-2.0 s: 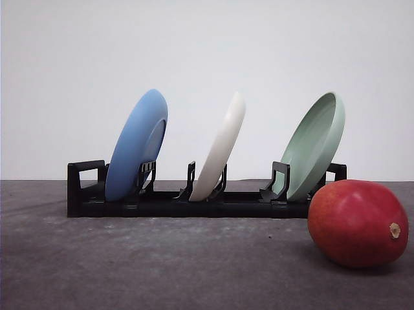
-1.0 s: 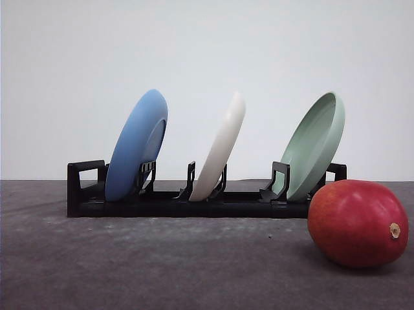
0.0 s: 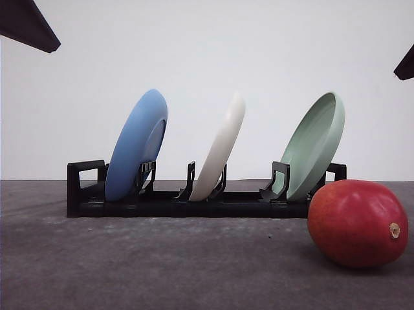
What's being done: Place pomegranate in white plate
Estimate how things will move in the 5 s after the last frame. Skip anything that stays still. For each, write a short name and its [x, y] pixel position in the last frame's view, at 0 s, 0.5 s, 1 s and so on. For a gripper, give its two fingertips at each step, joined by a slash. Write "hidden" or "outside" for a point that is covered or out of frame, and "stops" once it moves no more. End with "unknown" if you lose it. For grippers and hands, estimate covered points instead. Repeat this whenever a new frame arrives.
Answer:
white plate: [218, 147] [218, 147] [218, 147] [218, 147] [218, 147] [217, 140] [213, 114] [203, 82] [168, 92] [133, 156] [142, 224]
robot's left gripper: [53, 44]/[58, 41] [87, 21]/[104, 8] [185, 55]/[208, 50] [231, 93]/[255, 94] [243, 122]/[254, 123] [244, 122]/[245, 122] [235, 74]/[235, 74] [226, 14]/[226, 13] [164, 26]/[164, 25] [143, 169]/[143, 170] [158, 245]/[158, 256]
robot's right gripper: [392, 74]/[397, 77] [382, 65]/[406, 78] [387, 47]/[411, 62] stops

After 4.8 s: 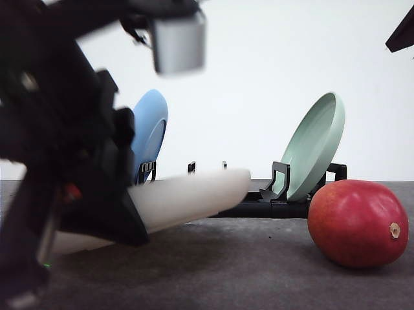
white plate: [136, 212] [155, 248] stops
red pomegranate: [358, 223] [358, 223] [358, 223] [358, 223] [358, 223] [357, 223] [355, 223] [354, 217] [260, 172] [184, 179] [170, 206]
robot's left gripper: [139, 228]/[139, 229] [172, 229]/[169, 281] [182, 178]/[199, 192] [90, 113]/[113, 99] [10, 86]/[38, 76] outside/[18, 82] outside/[12, 87] stops
robot's right gripper: [387, 47]/[411, 62] [387, 47]/[411, 62] [387, 47]/[411, 62] [387, 48]/[411, 62] [389, 50]/outside [375, 118]/outside [341, 202]/[408, 229] [320, 235]/[368, 253] [240, 137]/[277, 158] [143, 199]/[180, 203] [134, 222]/[171, 223]

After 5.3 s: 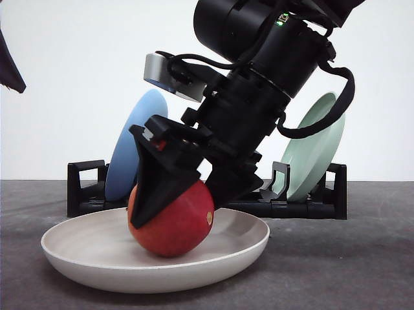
robot's left gripper: outside/[13, 85] outside/[13, 85] outside/[13, 85] outside outside outside outside outside stops
robot's right gripper: [127, 229]/[176, 229] [143, 155]/[185, 165] [269, 123]/[301, 140] [344, 131]/[350, 134] [346, 132]/[348, 134] [346, 132]/[348, 133] [346, 132]/[348, 133] [345, 131]/[348, 132] [345, 130]/[347, 131] outside outside

